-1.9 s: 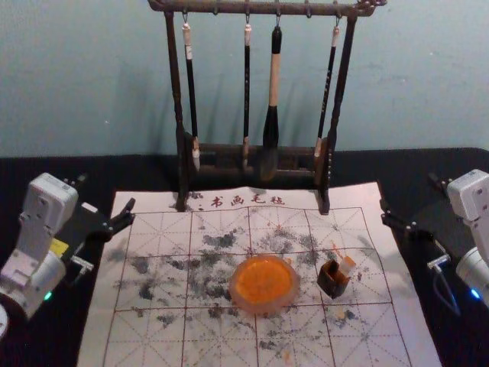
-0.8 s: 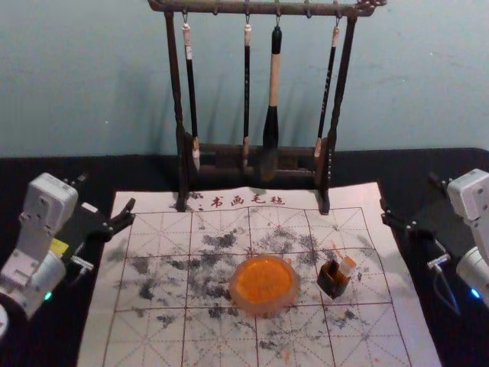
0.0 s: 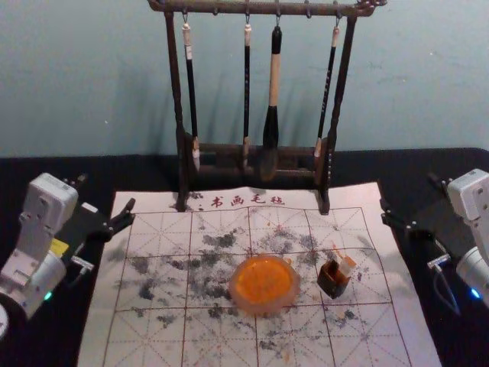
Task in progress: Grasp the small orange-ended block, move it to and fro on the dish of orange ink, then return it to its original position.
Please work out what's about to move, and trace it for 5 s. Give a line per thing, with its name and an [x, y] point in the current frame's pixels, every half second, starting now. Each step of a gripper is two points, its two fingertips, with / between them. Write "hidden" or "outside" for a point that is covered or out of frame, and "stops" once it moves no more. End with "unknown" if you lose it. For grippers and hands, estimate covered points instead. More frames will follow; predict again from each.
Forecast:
robot's right gripper: [385, 199]/[429, 175] [384, 196]/[428, 172] [359, 222]/[399, 192] [334, 275]/[367, 242] [327, 279]/[359, 248] [326, 277]/[358, 248] [327, 277]/[357, 249] [333, 269]/[349, 254] [342, 264]/[345, 261] [342, 264]/[345, 261] [343, 258]/[347, 255]

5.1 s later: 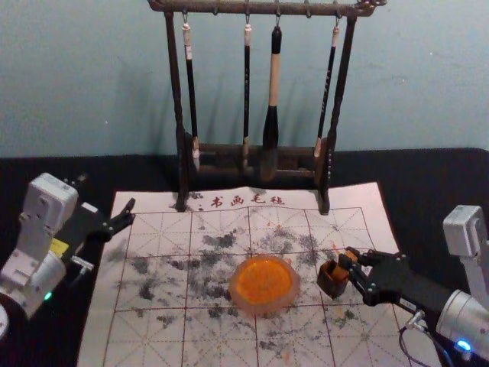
small orange-ended block: [343, 267] [345, 243] [319, 238] [281, 261] [268, 270] [258, 276] [262, 275] [265, 275] [266, 273] [262, 264] [271, 259]
robot's right gripper: [344, 255]/[347, 252] [347, 231]/[351, 228] [318, 226]/[321, 222] [280, 249]/[282, 245] [262, 263]/[264, 258] [253, 264]/[255, 259] [257, 253]/[260, 249] [271, 259]/[273, 254] [263, 262]/[265, 257] [255, 251]/[257, 247] [268, 242]/[270, 238]

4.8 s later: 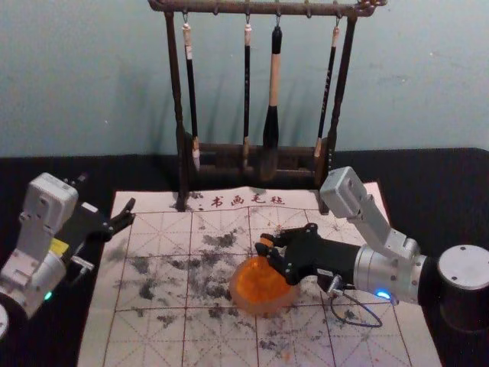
small orange-ended block: [264, 256] [282, 262] [275, 278] [267, 272] [264, 266] [275, 264] [269, 267] [264, 271] [262, 271] [269, 270] [271, 268]
robot's right gripper: [260, 243]/[262, 238] [279, 250]/[281, 246] [272, 266]/[274, 261] [256, 265]/[258, 260] [259, 252]/[262, 248] [275, 251]/[277, 247] [274, 264]/[276, 260] [259, 267]/[262, 262] [257, 259]/[259, 255] [269, 255]/[271, 251] [264, 259]/[266, 255]

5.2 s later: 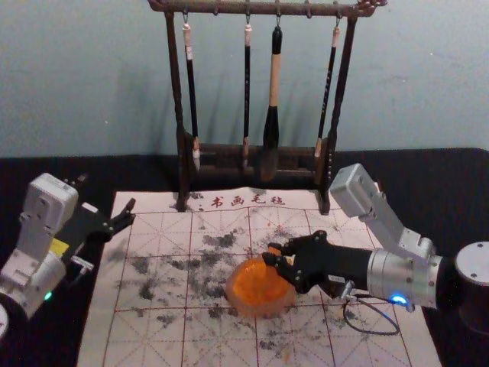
small orange-ended block: [270, 265] [303, 251] [334, 251] [343, 260] [341, 263] [338, 266] [335, 270] [335, 271] [335, 271] [337, 270] [341, 273]
robot's right gripper: [267, 253]/[269, 248] [293, 235]/[296, 231] [332, 237]/[335, 233] [340, 247]/[343, 243] [337, 249]/[340, 245] [333, 253]/[336, 250] [332, 258]/[335, 254] [332, 259]/[335, 256] [332, 259]/[335, 256] [324, 265]/[338, 249] [318, 272]/[344, 242]

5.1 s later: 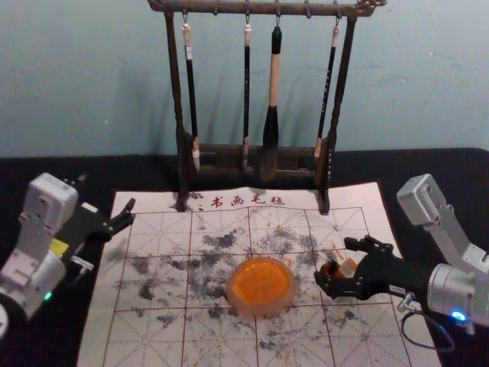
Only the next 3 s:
robot's right gripper: [317, 273]/[345, 241] [317, 264]/[346, 232] [349, 220]/[386, 191] [390, 238]/[436, 217] [401, 242]/[448, 226] stops

